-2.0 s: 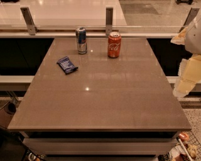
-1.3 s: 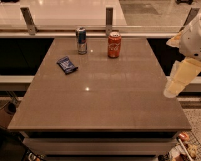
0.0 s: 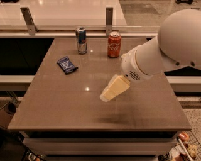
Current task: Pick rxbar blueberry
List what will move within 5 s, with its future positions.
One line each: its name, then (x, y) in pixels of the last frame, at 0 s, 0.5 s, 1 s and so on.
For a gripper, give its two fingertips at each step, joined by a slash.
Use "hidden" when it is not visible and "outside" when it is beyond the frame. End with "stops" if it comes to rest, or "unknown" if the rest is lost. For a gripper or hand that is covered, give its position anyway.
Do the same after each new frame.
robot gripper: (102, 99)/(122, 57) (99, 95)/(118, 54) (89, 92)/(111, 54) (76, 89)/(102, 56) (63, 86)/(92, 58) (59, 81)/(89, 53) (55, 75)/(87, 49) (51, 73)/(83, 49) (49, 74)/(80, 53) (48, 74)/(79, 55) (51, 74)/(80, 57)

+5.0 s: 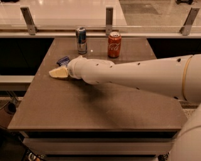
blue RXBAR blueberry bar: (67, 65) (67, 65) (67, 65) (68, 64) (66, 64) (64, 63) (64, 63) (64, 63) (67, 53) (70, 39) (72, 26)
robot gripper: (51, 74)/(80, 57) (53, 71)/(78, 57) (57, 67)/(73, 58) (61, 65)/(70, 60) (59, 64)/(68, 59) (58, 64)/(66, 58) (58, 64)/(66, 58) (58, 63)/(66, 58) (60, 53)/(69, 47) (64, 39)/(72, 33) (67, 26)/(75, 21)

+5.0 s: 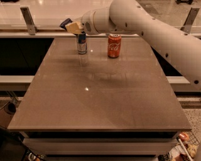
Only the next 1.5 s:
blue RXBAR blueberry bar: (72, 26) (73, 21) (75, 17) (75, 14)
robot gripper: (67, 26)/(75, 21) (68, 21)/(76, 15) (69, 16)/(77, 10) (70, 13)/(78, 7)

